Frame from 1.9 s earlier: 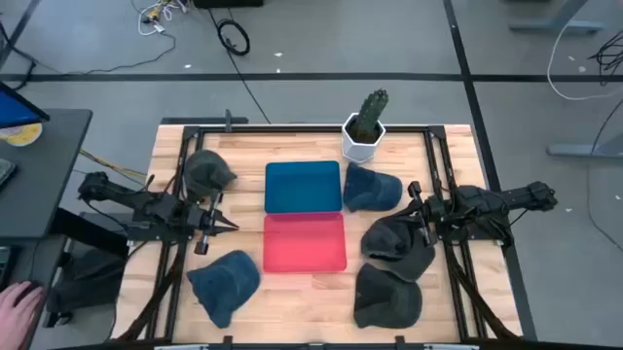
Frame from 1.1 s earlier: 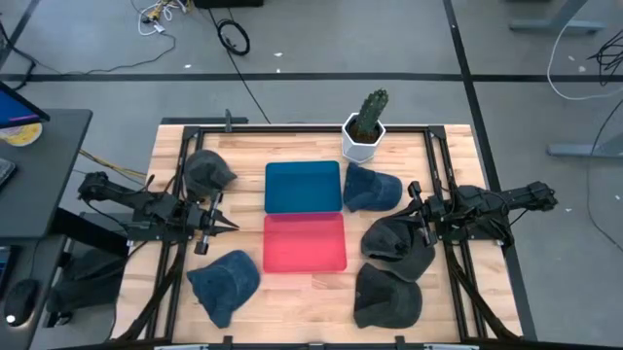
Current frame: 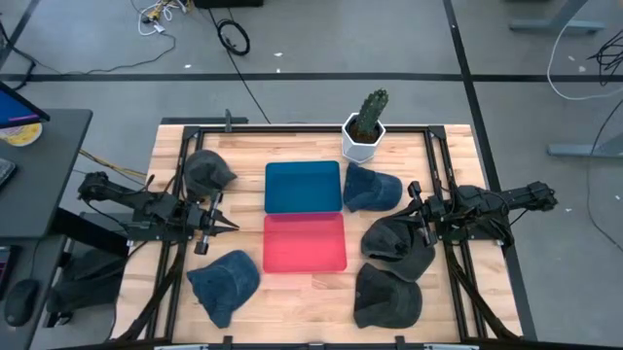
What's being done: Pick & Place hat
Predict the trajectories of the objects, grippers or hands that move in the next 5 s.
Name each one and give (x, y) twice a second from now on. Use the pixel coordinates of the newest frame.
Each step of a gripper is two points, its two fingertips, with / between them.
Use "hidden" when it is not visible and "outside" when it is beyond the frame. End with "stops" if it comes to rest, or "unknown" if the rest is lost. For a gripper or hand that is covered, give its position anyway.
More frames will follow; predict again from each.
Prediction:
robot's right gripper: (393, 220)/(392, 217) (393, 220)/(392, 217) (393, 220)/(392, 217) (398, 215)/(397, 212) (436, 173)/(436, 170) (427, 143)/(428, 140) (402, 155)/(402, 152) (381, 185)/(381, 182) (374, 194)/(372, 187) (371, 207)/(367, 192) (374, 205)/(372, 197)

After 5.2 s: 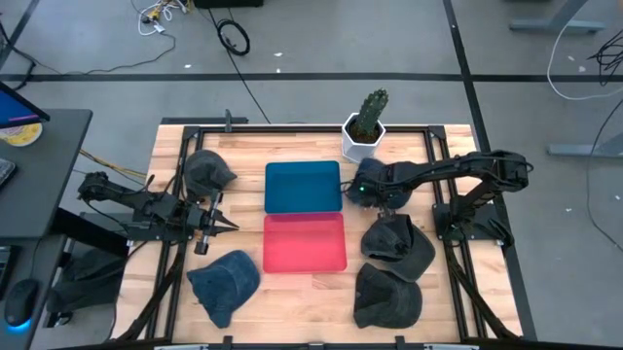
blue denim cap: (378, 185) (386, 172) (354, 161) (327, 163) (309, 178) (307, 182) (306, 187) stops
robot's right gripper: (374, 199)/(374, 198) (378, 187)/(378, 187) (348, 181)/(348, 181) (324, 186)/(324, 186) (308, 197)/(308, 196) (308, 199)/(308, 199) (310, 199)/(308, 193) (313, 204)/(310, 189) (338, 201)/(336, 186) (374, 192)/(374, 175) (394, 203)/(392, 187)

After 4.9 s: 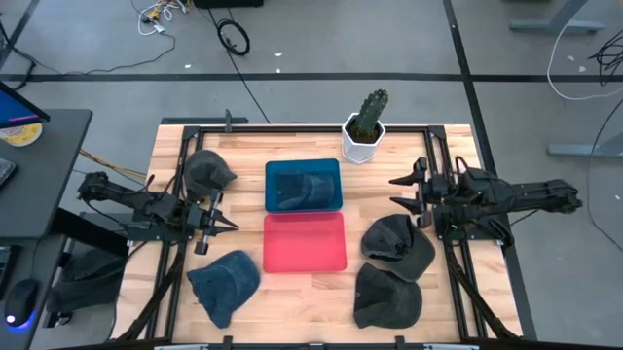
blue denim cap: (225, 286) (225, 286) (225, 286) (225, 286) (225, 286) (225, 286) (225, 286) (225, 286) (224, 285) (219, 279) (229, 251)
robot's left gripper: (239, 227)/(239, 229) (237, 224)/(236, 226) (237, 225)/(236, 226) (241, 223)/(240, 225) (253, 251)/(252, 253) (237, 272)/(236, 273) (235, 292)/(234, 294) (236, 279)/(225, 292) (236, 279)/(227, 289) (220, 282)/(220, 283) (236, 254)/(235, 254)
robot's right gripper: (391, 199)/(390, 184) (404, 204)/(402, 188) (394, 214)/(392, 198) stops

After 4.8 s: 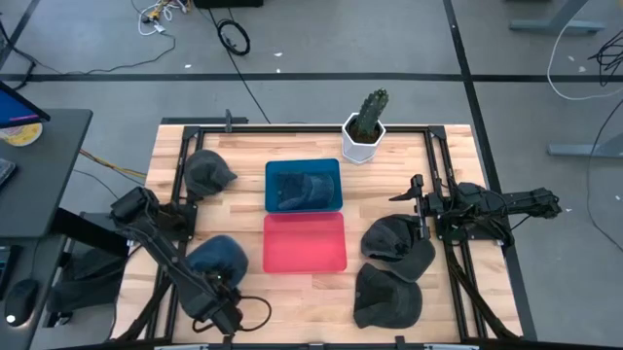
blue denim cap: (214, 269) (251, 223) (284, 185) (299, 181) (303, 184) stops
robot's left gripper: (221, 268)/(220, 268) (259, 222)/(259, 222) (293, 190)/(293, 190) (302, 187)/(302, 187) (314, 193)/(314, 193) (319, 186)/(309, 189) (292, 172)/(289, 186) (244, 166)/(247, 179) (222, 159)/(227, 170) (208, 158)/(214, 166) (206, 155)/(214, 162)

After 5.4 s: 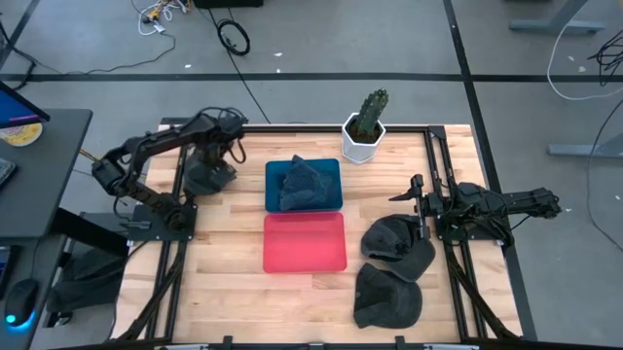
dark grey cap: (207, 174) (207, 174) (207, 173) (207, 173) (206, 172) (202, 173) (220, 176) (242, 185) (283, 220) (306, 235) (302, 239)
robot's left gripper: (206, 164)/(213, 172) (201, 168)/(208, 175) (201, 166)/(207, 174) (204, 159)/(212, 166) (207, 165)/(214, 171) (205, 170)/(205, 170) (212, 164)/(212, 164) (241, 175)/(241, 175) (278, 215)/(278, 215) (303, 235)/(303, 235) (301, 238)/(301, 239)

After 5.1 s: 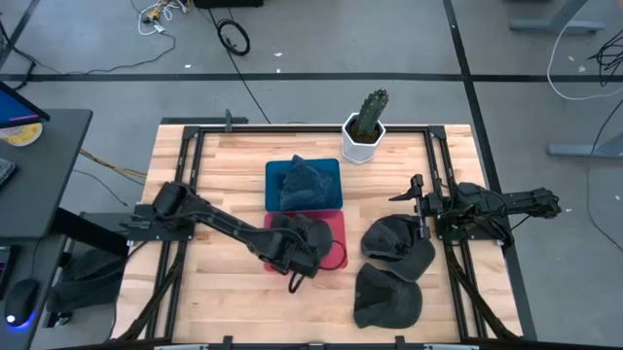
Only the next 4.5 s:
robot's left gripper: (301, 237)/(301, 237) (302, 236)/(299, 244) (305, 242)/(301, 253) (296, 251)/(291, 263) (283, 222)/(280, 235) (265, 198)/(266, 210) (256, 196)/(257, 207) (251, 196)/(251, 208) (249, 194)/(249, 206) (243, 194)/(243, 205)
robot's right gripper: (391, 216)/(390, 201) (391, 216)/(390, 201) (391, 216)/(390, 201) (392, 216)/(390, 200) (394, 214)/(392, 198) (398, 209)/(395, 194) (403, 207)/(399, 192) (418, 208)/(411, 191) (402, 228)/(393, 211) (392, 263)/(381, 246)

